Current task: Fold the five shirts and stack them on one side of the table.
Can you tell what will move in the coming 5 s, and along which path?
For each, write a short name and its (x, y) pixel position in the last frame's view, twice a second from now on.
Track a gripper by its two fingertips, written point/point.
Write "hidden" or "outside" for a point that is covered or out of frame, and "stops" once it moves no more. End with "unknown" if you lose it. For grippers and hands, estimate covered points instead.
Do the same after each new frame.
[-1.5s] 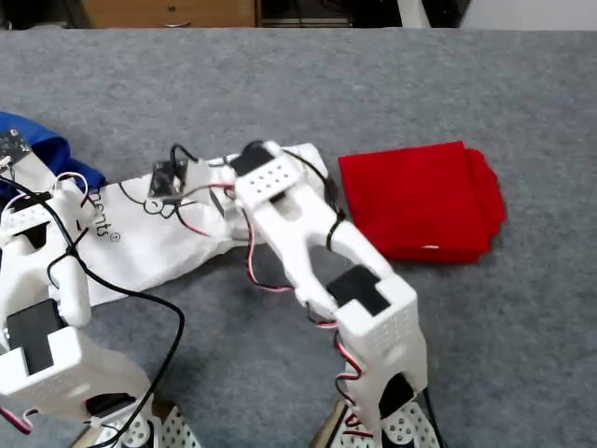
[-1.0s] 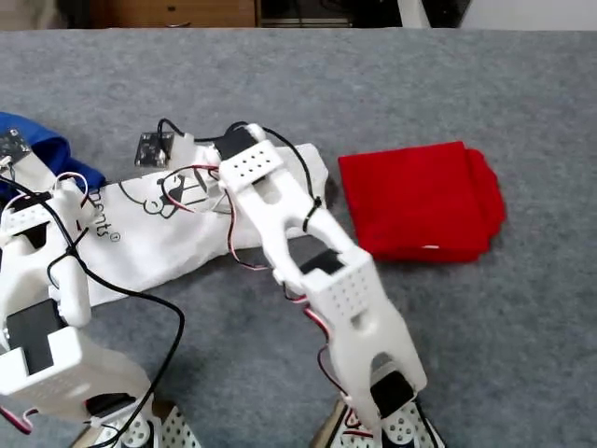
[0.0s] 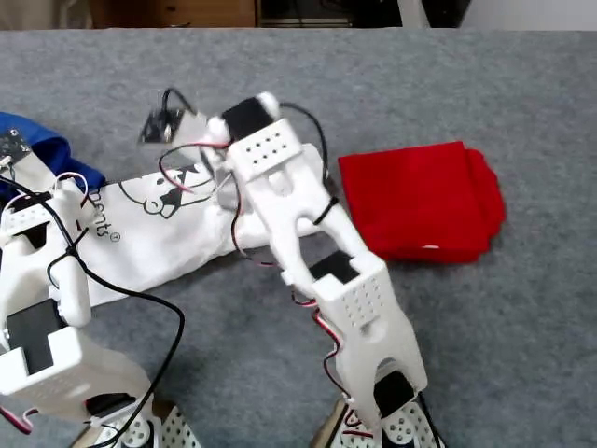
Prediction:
left gripper: (90, 222)/(78, 230) (90, 222)/(78, 230) (90, 222)/(78, 230) (90, 222)/(78, 230) (90, 222)/(78, 230) (90, 222)/(78, 230) (72, 221)/(56, 237) (54, 220)/(34, 245) (61, 231)/(43, 252) (64, 241)/(50, 257) (47, 244)/(41, 251)
right gripper: (220, 191)/(225, 181) (215, 187)/(220, 177) (210, 183)/(216, 172) (206, 197)/(211, 187) (206, 207)/(211, 197) (206, 190)/(211, 180) (260, 183)/(266, 174) (313, 175)/(322, 168) (312, 174)/(321, 167) (312, 174)/(320, 166) (318, 171)/(327, 163)

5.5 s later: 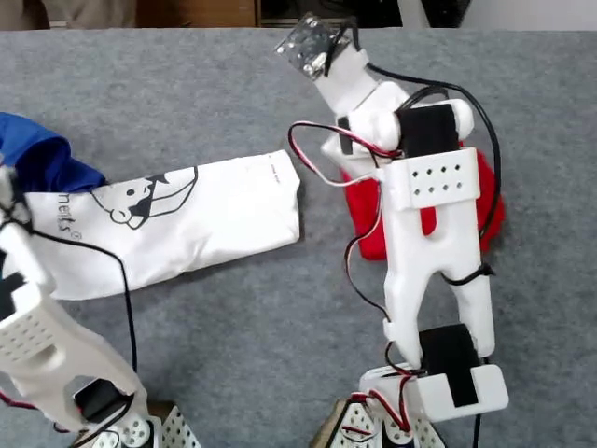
white printed shirt: (159, 226) (194, 217) (223, 209) (225, 206) stops
left gripper: (21, 220)/(15, 227) (119, 189)/(112, 193) (212, 166)/(203, 166) (269, 170)/(260, 169) (284, 172)/(261, 165) (203, 149)/(178, 147) (144, 158)/(121, 160) (125, 185)/(106, 191) (167, 188)/(152, 193) (175, 192)/(164, 197) (138, 165)/(126, 170)
right gripper: (337, 156)/(346, 149) (392, 134)/(403, 130) (437, 117)/(448, 114) (437, 117)/(449, 114) (430, 116)/(441, 113) (380, 126)/(391, 121) (317, 174)/(326, 168) (254, 240)/(262, 231) (257, 238)/(265, 231) (274, 235)/(282, 228) (307, 208)/(316, 200)

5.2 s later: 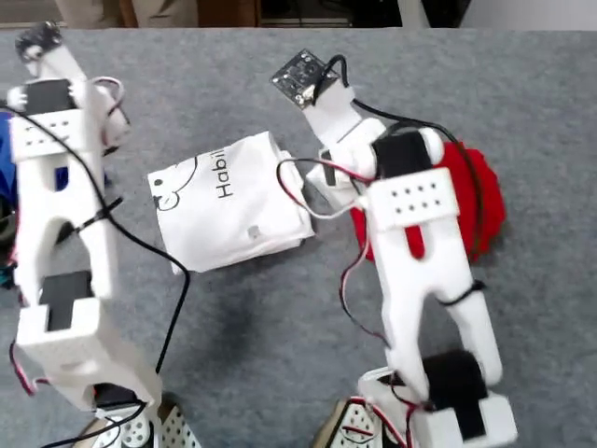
white printed shirt: (229, 203) (229, 203) (229, 203) (229, 203) (229, 203) (229, 203) (237, 194) (268, 176) (330, 186) (393, 196) (421, 203)
left gripper: (114, 147)/(101, 153) (56, 198)/(45, 206) (41, 280)/(31, 288) (95, 308)/(85, 315) stops
right gripper: (324, 190)/(333, 183) (338, 225)/(350, 219) (326, 215)/(348, 213) (276, 212)/(303, 214) (255, 219)/(286, 219) (257, 220)/(279, 219) (283, 199)/(290, 198) (317, 146)/(325, 146) (378, 162)/(387, 164) (439, 178)/(449, 182) (462, 172)/(487, 189)

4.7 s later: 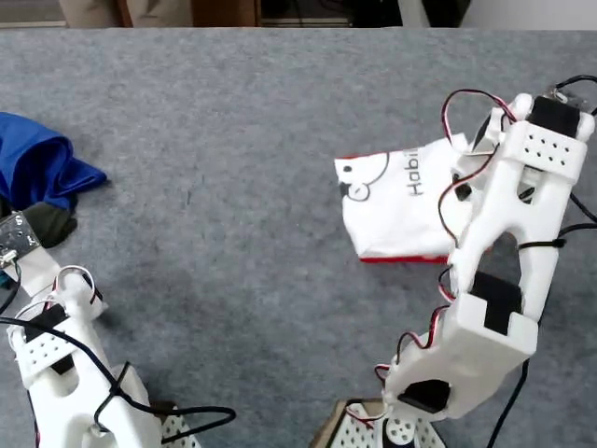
dark olive shirt: (24, 233) (24, 233) (24, 233) (24, 233) (18, 220) hidden hidden (58, 86) (91, 168) (140, 194) (136, 196)
left gripper: (97, 308)/(87, 315) (74, 294)/(61, 303) (37, 271)/(21, 282) outside outside outside outside outside (63, 135)/(51, 142) (137, 171)/(116, 181) (104, 216)/(80, 228)
right gripper: (464, 185)/(474, 189) (416, 166)/(444, 179) (317, 165)/(348, 171) (268, 177)/(298, 180) (266, 177)/(297, 180) (274, 169)/(304, 171) (284, 159)/(313, 161) (280, 101)/(304, 91) (281, 81)/(304, 71) (280, 87)/(301, 75) (229, 134)/(245, 120)

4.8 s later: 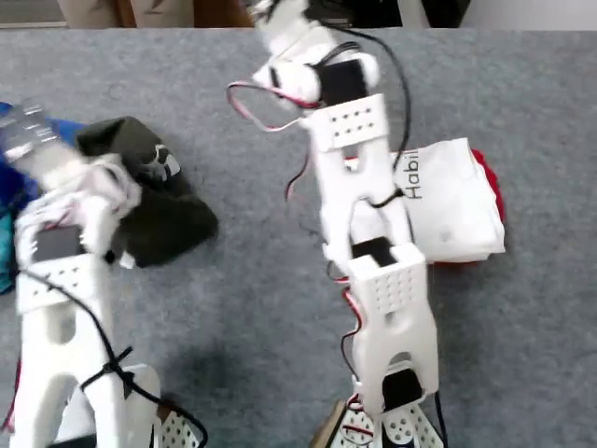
dark olive shirt: (140, 193) (131, 199) (142, 199) (166, 193) (181, 190) stops
left gripper: (131, 210)/(104, 222) (65, 224)/(45, 237) (36, 226)/(18, 239) (31, 220)/(14, 234) (28, 217)/(11, 231) (28, 217)/(11, 231) (28, 217)/(11, 231) (82, 189)/(64, 199) (182, 225)/(157, 224) (211, 248)/(188, 244) (208, 246)/(197, 244)
right gripper: (267, 95)/(286, 81) (173, 191)/(182, 179) (165, 206)/(171, 191) (214, 166)/(222, 148) (236, 156)/(246, 134) (220, 190)/(230, 167) (203, 224)/(215, 200) (275, 140)/(292, 123) (297, 118)/(316, 104) (305, 113)/(324, 100) (306, 112)/(326, 99)

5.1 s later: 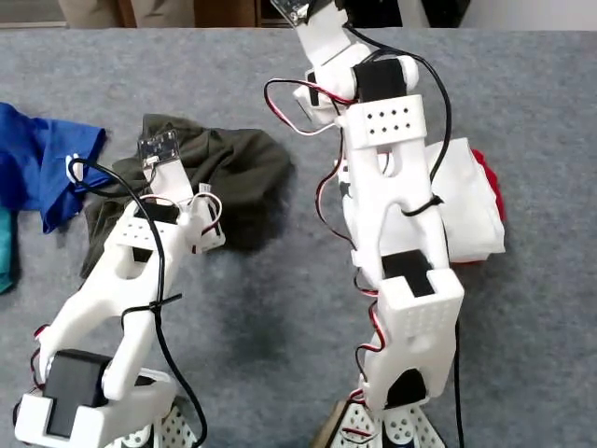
dark olive shirt: (183, 190) (181, 190) (138, 205) (117, 221) (103, 238) (99, 247) (101, 248) (101, 248) (102, 251) (115, 261) (137, 273)
left gripper: (207, 245)/(199, 244) (194, 240)/(185, 239) (47, 240)/(40, 246) outside outside outside (2, 282)/(0, 289) (4, 286)/(0, 293) (7, 292)/(1, 300) (6, 292)/(1, 299) (9, 285)/(2, 293)
right gripper: (306, 112)/(326, 99) (306, 112)/(326, 99) (279, 121)/(296, 106) (220, 158)/(238, 139) (155, 201)/(175, 179) (135, 217)/(154, 194) (140, 218)/(156, 193) (138, 216)/(151, 196) (148, 215)/(156, 204) (164, 232)/(170, 224) (187, 238)/(194, 230)

